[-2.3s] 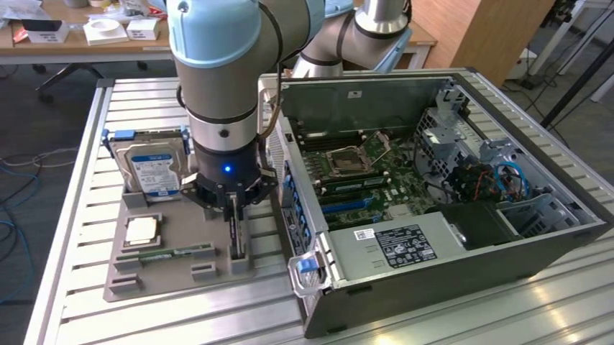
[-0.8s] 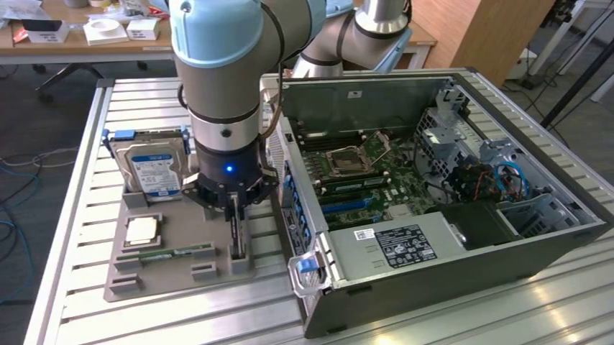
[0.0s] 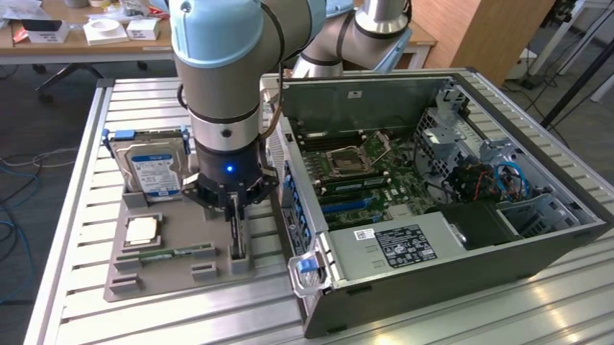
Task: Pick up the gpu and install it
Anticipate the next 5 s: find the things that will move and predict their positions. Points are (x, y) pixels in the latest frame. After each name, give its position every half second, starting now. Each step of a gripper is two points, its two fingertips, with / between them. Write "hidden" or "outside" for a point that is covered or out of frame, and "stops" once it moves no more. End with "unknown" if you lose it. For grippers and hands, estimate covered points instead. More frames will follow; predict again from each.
graphics card: (236, 220) (236, 219) (235, 216) (235, 211) (234, 205) (234, 199) (233, 194) (233, 188) (232, 181) (232, 177) (232, 172)
gripper: (239, 217)/(229, 218) (239, 215)/(229, 216) (239, 212)/(228, 213) (239, 208)/(228, 209) (238, 202)/(227, 203) (238, 197)/(227, 198) (238, 192)/(226, 193) (238, 187)/(226, 188) (238, 181)/(226, 182) (238, 177)/(226, 178) (238, 172)/(225, 173)

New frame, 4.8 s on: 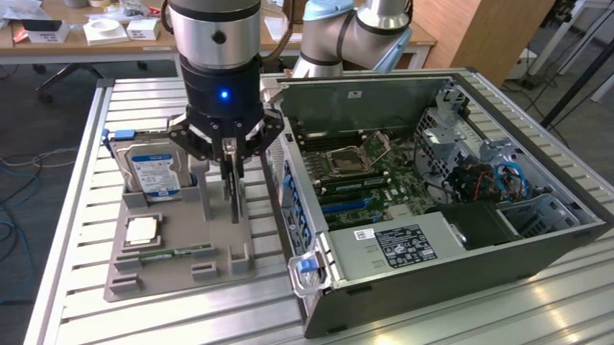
graphics card: (232, 174) (232, 168) (232, 161) (232, 153) (232, 145) (231, 138) (231, 131) (231, 123) (231, 118) (231, 115) (231, 113)
gripper: (238, 174)/(226, 175) (238, 169)/(225, 170) (238, 162)/(225, 163) (238, 155)/(225, 156) (238, 148)/(225, 149) (238, 141)/(224, 142) (238, 134)/(224, 135) (238, 127)/(224, 128) (238, 120)/(223, 121) stops

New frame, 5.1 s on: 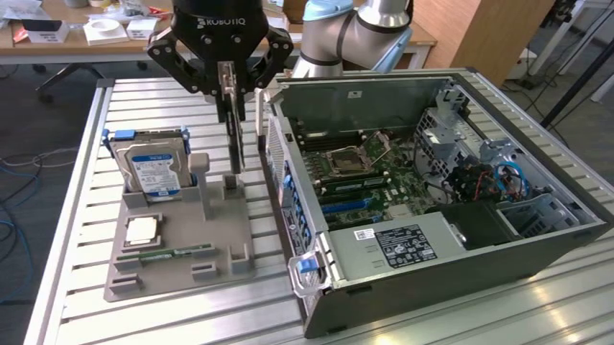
graphics card: (231, 112) (233, 111) (234, 111) (240, 110) (252, 109) (265, 108) (278, 107) (290, 106) (302, 105) (314, 105) (327, 104)
gripper: (238, 117)/(223, 118) (238, 116)/(223, 117) (238, 116)/(224, 117) (245, 115)/(231, 116) (256, 114)/(243, 115) (268, 112)/(255, 113) (280, 111)/(267, 112) (292, 110)/(279, 111) (302, 109)/(289, 110) (313, 108)/(300, 109) (325, 107)/(312, 108)

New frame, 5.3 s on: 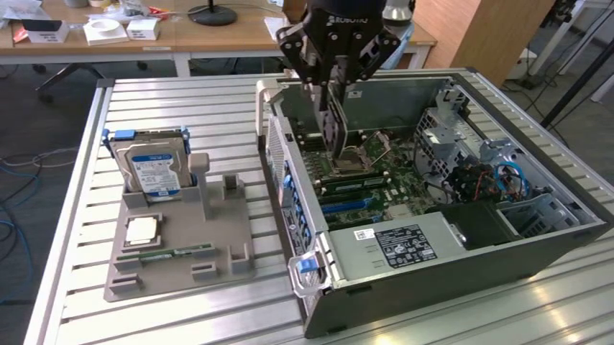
graphics card: (334, 103) (348, 102) (363, 101) (373, 100) (383, 99) (394, 98) (404, 97) (410, 96) (417, 95) (420, 95) (423, 95)
gripper: (333, 106)/(321, 107) (347, 104)/(335, 105) (362, 102)/(350, 103) (375, 101)/(364, 101) (388, 99)/(377, 100) (398, 98)/(388, 99) (408, 97)/(397, 98) (416, 97)/(406, 97) (425, 96)/(415, 97) (428, 96)/(418, 97) (431, 96)/(421, 96)

